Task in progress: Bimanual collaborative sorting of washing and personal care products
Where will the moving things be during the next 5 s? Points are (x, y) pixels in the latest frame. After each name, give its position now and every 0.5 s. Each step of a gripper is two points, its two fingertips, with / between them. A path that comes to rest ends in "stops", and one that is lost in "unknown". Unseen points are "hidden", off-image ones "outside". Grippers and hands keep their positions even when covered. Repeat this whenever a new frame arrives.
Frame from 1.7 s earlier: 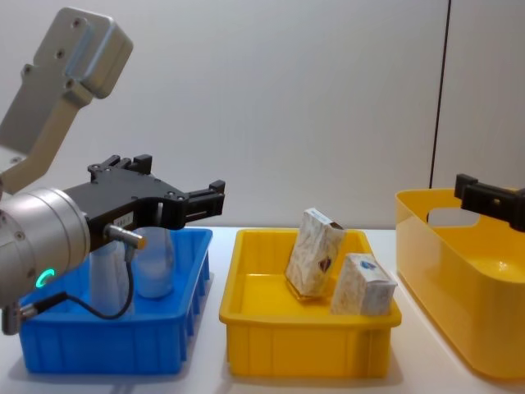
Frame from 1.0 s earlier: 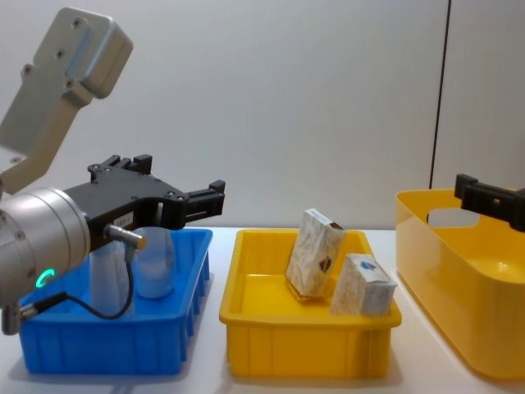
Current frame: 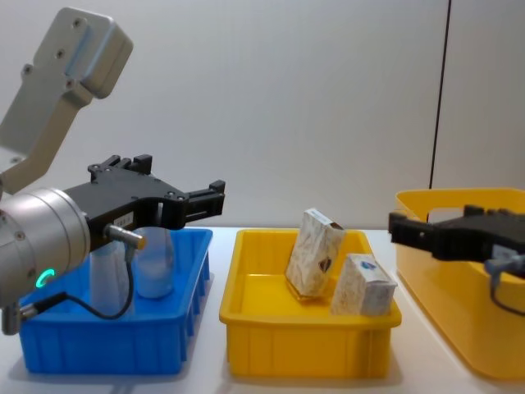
white soap box with blue logo: (361, 301) (361, 301) (361, 301) (361, 301) (356, 301) (352, 299) (349, 270) (378, 215) (415, 155) hidden hidden
right gripper: (393, 226)/(468, 218) (359, 251)/(431, 245) (335, 268)/(405, 264) (324, 275)/(393, 273) (322, 280)/(379, 280) (335, 280)/(366, 280) (336, 250)/(363, 250) (366, 190)/(393, 189) (405, 125)/(432, 123) (438, 113)/(463, 110) (467, 137)/(489, 132)

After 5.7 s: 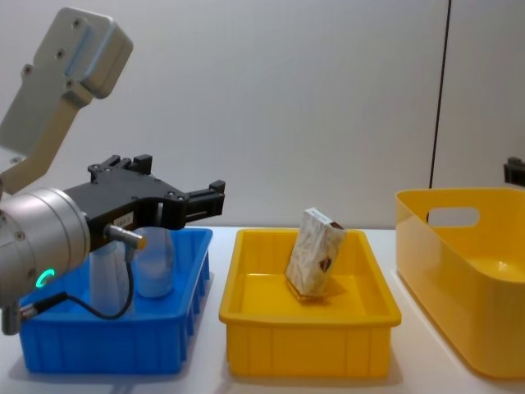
blue and white cleanser tube: (111, 262) (111, 262) (111, 262) (111, 262) (111, 262) (111, 262) (111, 262) (111, 262) (112, 259) (129, 233) (163, 189)
left gripper: (220, 198)/(146, 168) (220, 198)/(146, 168) (196, 206)/(119, 179) (171, 216)/(91, 192) (163, 226)/(85, 205) (155, 236)/(79, 217) (147, 247)/(77, 230) (141, 256)/(89, 241) (134, 255)/(112, 250) (150, 225)/(129, 219) (183, 182)/(163, 176)
right gripper: (508, 171)/(523, 163) (473, 147)/(523, 137) (450, 130)/(518, 117) (434, 116)/(510, 102) (432, 115)/(508, 101) (430, 114)/(506, 99) stops

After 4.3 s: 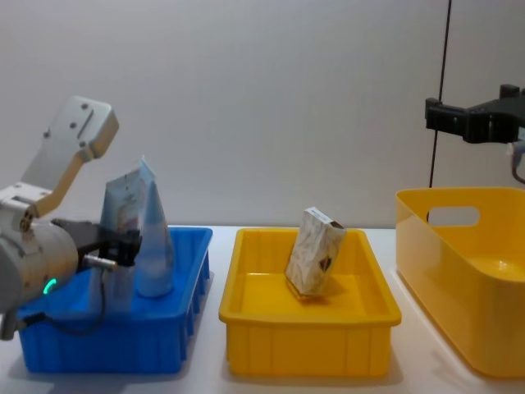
blue and white cleanser tube: (116, 250) (149, 206) (183, 162) (219, 136) (255, 121) (291, 106) (301, 102) stops
left gripper: (136, 241)/(116, 236) (170, 199)/(149, 193) (203, 157)/(183, 151) (239, 131)/(218, 125) (276, 116)/(255, 111) (313, 101)/(291, 96) (323, 97)/(301, 92) stops
right gripper: (429, 113)/(504, 98) (429, 113)/(504, 98) (429, 113)/(504, 98) (419, 117)/(493, 101) (403, 123)/(474, 106) (386, 129)/(455, 111) (351, 147)/(412, 124) (324, 162)/(379, 135) (301, 171)/(352, 141) (279, 178)/(327, 145) (269, 175)/(307, 148)

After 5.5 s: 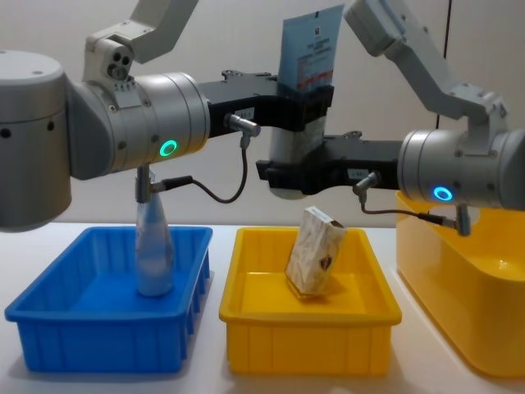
blue and white cleanser tube: (302, 103) (315, 93) (371, 94) (427, 95) (471, 109) (506, 131) (515, 181) (509, 236) (513, 235) (522, 234) (520, 232)
left gripper: (329, 98)/(298, 89) (344, 105)/(281, 83) stops
right gripper: (260, 171)/(286, 151) (269, 159)/(295, 141) (325, 158)/(351, 142) (380, 156)/(407, 142) (425, 167)/(453, 154) (463, 186)/(493, 174) (472, 196)/(516, 183) (466, 199)/(523, 184) (470, 199)/(523, 185) (478, 203)/(523, 189) (474, 207)/(523, 193)

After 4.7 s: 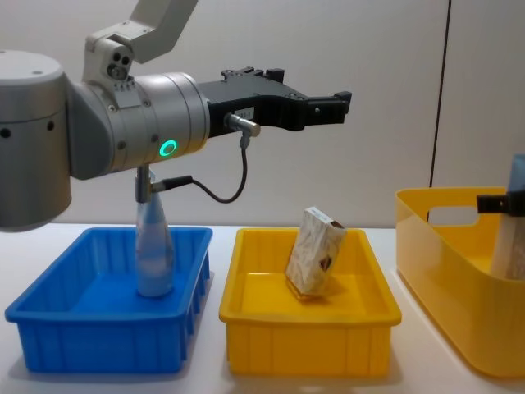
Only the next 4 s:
blue and white cleanser tube: (523, 234) (516, 231) (509, 231) (513, 232) (517, 233) (522, 233) (514, 260) (509, 277) (509, 277)
right gripper: (481, 204)/(523, 190) (469, 209)/(523, 195) (459, 188)/(523, 175) (467, 185)/(520, 173) (475, 181)/(515, 172) (483, 178)/(509, 170) (479, 181)/(519, 169) (476, 180)/(523, 165) (477, 175)/(523, 161)

